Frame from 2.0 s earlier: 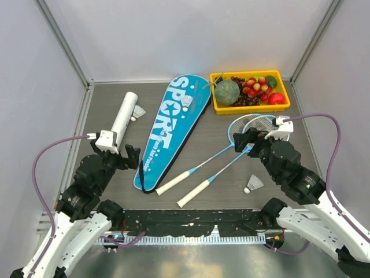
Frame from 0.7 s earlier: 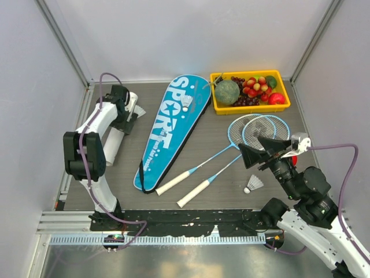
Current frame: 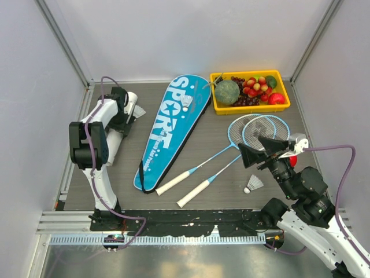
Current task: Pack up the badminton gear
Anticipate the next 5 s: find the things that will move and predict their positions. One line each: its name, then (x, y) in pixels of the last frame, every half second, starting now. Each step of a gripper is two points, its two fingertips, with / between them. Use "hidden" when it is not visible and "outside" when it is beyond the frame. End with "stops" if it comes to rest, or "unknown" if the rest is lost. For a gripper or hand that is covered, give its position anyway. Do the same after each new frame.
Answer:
white shuttlecock tube: (120, 129) (121, 129) (116, 123) (123, 112) (143, 116) (165, 132) (174, 139) (181, 145) (189, 148) (194, 146) (194, 149)
clear round tube lid: (108, 163) (110, 164) (105, 151) (106, 145) (117, 154) (128, 165) (132, 171) (136, 170) (144, 155) (150, 135) (150, 138)
robot's left gripper: (109, 132)/(124, 138) (110, 140)/(126, 144) (106, 132)/(119, 136) (111, 121)/(125, 123) (135, 127)/(147, 130) (155, 143)/(163, 144) (162, 151)/(169, 152) (158, 141)/(170, 144) (134, 121)/(150, 129) (138, 139)/(148, 145) (151, 138)/(156, 141)
robot's right gripper: (239, 142)/(258, 136) (244, 143)/(263, 136) (244, 144)/(263, 137) (226, 137)/(245, 129) (194, 140)/(206, 119) (180, 143)/(183, 123) (174, 143)/(173, 124) (177, 143)/(177, 128) (188, 151)/(192, 134) (193, 155)/(200, 139) (191, 159)/(197, 143)

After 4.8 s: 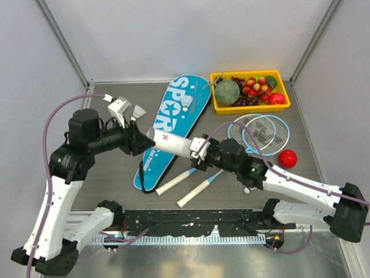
clear round tube lid: (150, 137) (151, 138) (149, 138) (151, 141) (153, 143) (153, 145) (152, 146) (153, 147) (152, 145) (146, 139) (130, 128)
robot's left gripper: (148, 138)/(155, 142) (155, 142)/(155, 142) (150, 140)/(150, 140) (137, 131)/(141, 133) (153, 141)/(157, 144) (150, 140)/(155, 143) (153, 141)/(158, 144) (158, 145)/(159, 146) (157, 143)/(157, 143) (149, 138)/(149, 138) (133, 126)/(133, 126)
robot's right gripper: (191, 157)/(197, 142) (192, 160)/(198, 144) (192, 158)/(198, 143) (194, 160)/(200, 144) (193, 161)/(198, 145) (193, 163)/(198, 147) (193, 163)/(197, 148) (193, 165)/(198, 149) (195, 162)/(199, 147) (195, 159)/(200, 143) (197, 159)/(202, 143)

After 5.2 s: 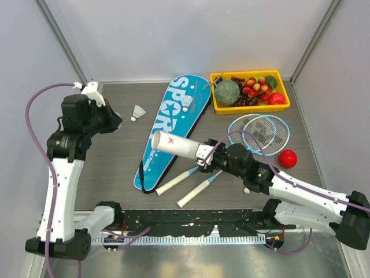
white shuttlecock tube: (198, 151) (206, 151) (206, 150) (207, 148) (206, 149) (205, 150) (206, 151) (210, 151) (214, 151) (211, 151) (206, 152)
clear round tube lid: (117, 120) (109, 135) (114, 145) (117, 146) (117, 146) (117, 146) (117, 146) (117, 146) (117, 146) (117, 146) hidden
robot's left gripper: (121, 119)/(121, 119) (114, 130)/(114, 130) (112, 139)/(117, 137) (113, 121)/(122, 118) (127, 98)/(133, 101) (140, 95)/(143, 102) (138, 107)/(140, 114) (136, 116)/(136, 116) (135, 109)/(136, 109) (140, 100)/(142, 108) (142, 109)/(141, 117)
robot's right gripper: (197, 158)/(203, 143) (196, 156)/(203, 140) (196, 156)/(203, 140) (198, 155)/(206, 139) (194, 154)/(202, 138) (192, 157)/(197, 139) (191, 157)/(197, 139) (193, 156)/(198, 138) (193, 154)/(200, 135) (194, 157)/(200, 140) (191, 159)/(196, 141)

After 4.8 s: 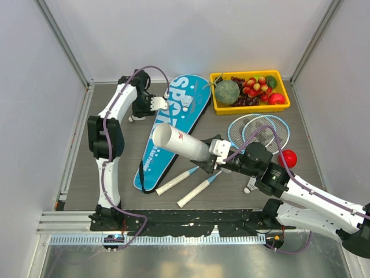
white shuttlecock tube: (206, 152) (206, 152) (207, 152) (207, 151) (207, 148) (207, 148) (204, 145) (202, 144) (201, 143) (202, 143) (209, 147)
white shuttlecock: (137, 116) (137, 116) (132, 117) (132, 115) (136, 116) (136, 116) (136, 116) (135, 116) (133, 116) (129, 111) (117, 92)
robot's left gripper: (141, 110)/(141, 118) (143, 112)/(141, 119) (136, 113)/(136, 118) (135, 115)/(135, 115) (133, 95)/(133, 96) (138, 101)/(142, 112) (144, 105)/(142, 115) (140, 110)/(137, 119) (136, 116)/(134, 121) (136, 114)/(136, 114) (123, 79)/(123, 79)
robot's right gripper: (191, 159)/(197, 141) (191, 158)/(196, 141) (191, 158)/(197, 140) (191, 158)/(197, 140) (193, 154)/(202, 137) (199, 153)/(209, 139) (196, 153)/(205, 138) (194, 150)/(203, 135) (194, 150)/(203, 135) (194, 149)/(203, 134) (200, 151)/(211, 137)

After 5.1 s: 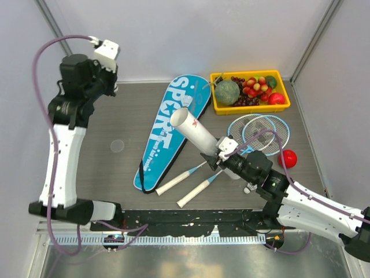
white shuttlecock tube: (212, 148) (208, 151) (203, 152) (199, 151) (195, 151) (195, 151) (198, 152) (195, 153) (193, 154) (198, 152) (197, 141)
white shuttlecock: (114, 87) (135, 116) (145, 123) (155, 132) (158, 134) (158, 134) (160, 137) (158, 139) hidden hidden hidden
robot's left gripper: (117, 77)/(117, 77) (133, 109)/(133, 109) (140, 118)/(140, 118) (152, 126)/(152, 126) (157, 132)/(157, 132) (146, 127)/(151, 134) (145, 131)/(145, 131) (157, 136)/(157, 136) (166, 146)/(166, 146) (148, 130)/(158, 137) (141, 131)/(155, 146)
robot's right gripper: (202, 152)/(212, 139) (198, 157)/(207, 142) (194, 159)/(201, 143) (189, 158)/(196, 143) (184, 158)/(191, 143) (184, 157)/(191, 141) (185, 158)/(192, 142) (184, 158)/(190, 143) (183, 162)/(189, 146) (189, 157)/(196, 143) (188, 150)/(198, 136)

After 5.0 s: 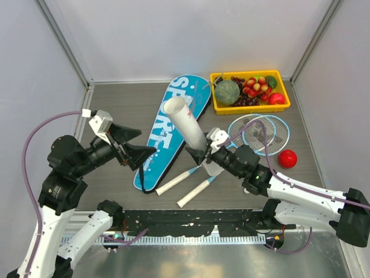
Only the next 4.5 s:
white shuttlecock tube: (197, 140) (195, 126) (194, 126) (191, 127) (187, 131) (184, 132) (171, 138) (164, 147) (164, 151) (164, 152)
robot's left gripper: (142, 131)/(156, 146) (159, 130)/(168, 148) (175, 142)/(179, 159) (178, 146)/(180, 165) (184, 154)/(184, 163) (180, 152)/(182, 162) (158, 153)/(165, 164) (155, 162)/(162, 173) (156, 165)/(163, 176) (156, 165)/(162, 177)
robot's right gripper: (186, 147)/(197, 133) (180, 134)/(191, 122) (177, 126)/(185, 116) (176, 134)/(181, 121) (172, 140)/(175, 128) (186, 144)/(193, 127) (212, 144)/(227, 144) (241, 153)/(257, 158) (244, 169)/(261, 174) (247, 180)/(250, 181)

